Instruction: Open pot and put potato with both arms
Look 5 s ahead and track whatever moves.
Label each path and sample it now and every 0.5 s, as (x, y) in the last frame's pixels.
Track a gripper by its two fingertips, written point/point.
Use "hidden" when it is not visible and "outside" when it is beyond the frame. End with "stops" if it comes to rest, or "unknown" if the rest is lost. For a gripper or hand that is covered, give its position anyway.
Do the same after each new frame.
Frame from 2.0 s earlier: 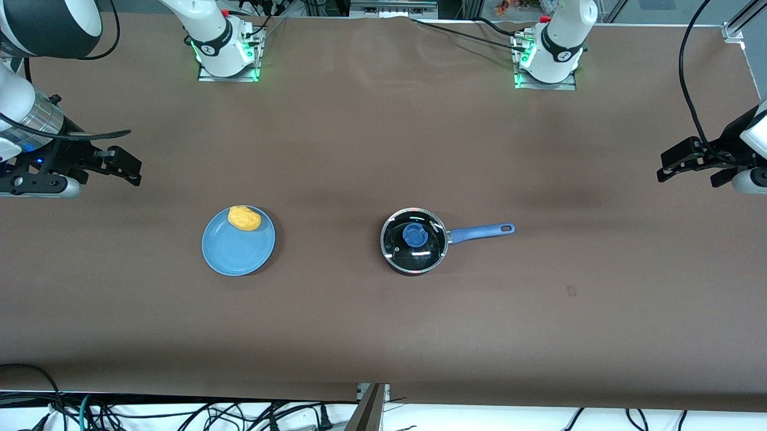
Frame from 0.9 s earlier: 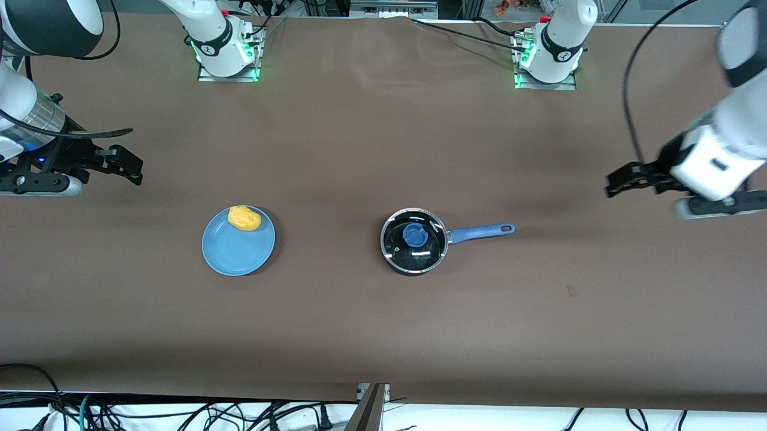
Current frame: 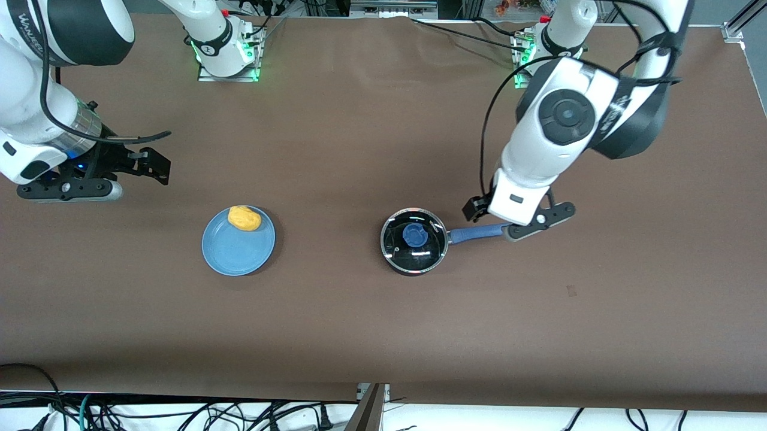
glass lid with blue knob: (415, 241) (415, 241) (415, 241) (415, 241) (415, 241) (415, 241) (416, 240) (416, 241) (421, 245) (440, 250) (488, 247)
robot's left gripper: (474, 218)/(510, 203) (439, 237)/(468, 217) (417, 238)/(443, 217) (406, 241)/(431, 219) (404, 245)/(427, 222) (401, 247)/(424, 225) (404, 247)/(421, 231) (409, 246)/(420, 236) (413, 250)/(424, 239) (432, 255)/(444, 244) (481, 249)/(496, 239)
robot's right gripper: (118, 182)/(165, 181) (137, 190)/(182, 187) (163, 200)/(204, 194) (202, 213)/(238, 203) (216, 217)/(247, 202) (223, 222)/(251, 206) (224, 221)/(252, 206) (228, 220)/(251, 208) stops

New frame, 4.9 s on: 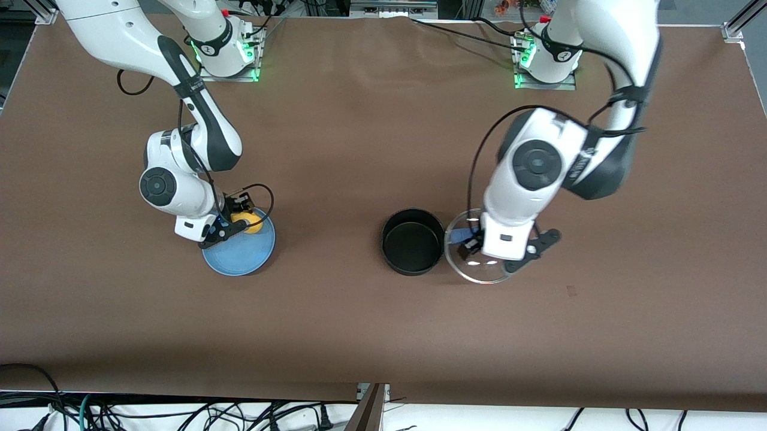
yellow potato: (246, 221) (241, 221) (242, 221) (291, 212) (333, 213) (376, 214) (410, 218) (406, 232) (402, 247) (399, 256) (399, 256)
glass lid with blue knob: (482, 247) (543, 247) (586, 247) (576, 241) (570, 234) (564, 227) (558, 222) stops
robot's left gripper: (475, 249)/(490, 240) (536, 248)/(553, 241) (578, 247)/(595, 243) (570, 241)/(586, 238) (568, 232)/(583, 230) (557, 222)/(571, 220) (554, 221)/(573, 218) (552, 221)/(578, 218) (559, 229)/(588, 226) (584, 219)/(618, 214) (622, 201)/(665, 193)
robot's right gripper: (232, 219)/(249, 211) (224, 219)/(242, 211) (226, 215)/(244, 207) (277, 202)/(297, 199) (355, 186)/(376, 189) (401, 192)/(419, 199) (402, 200)/(423, 208) (391, 205)/(421, 216) (301, 210)/(335, 223) (205, 188)/(245, 197) (130, 159)/(173, 162)

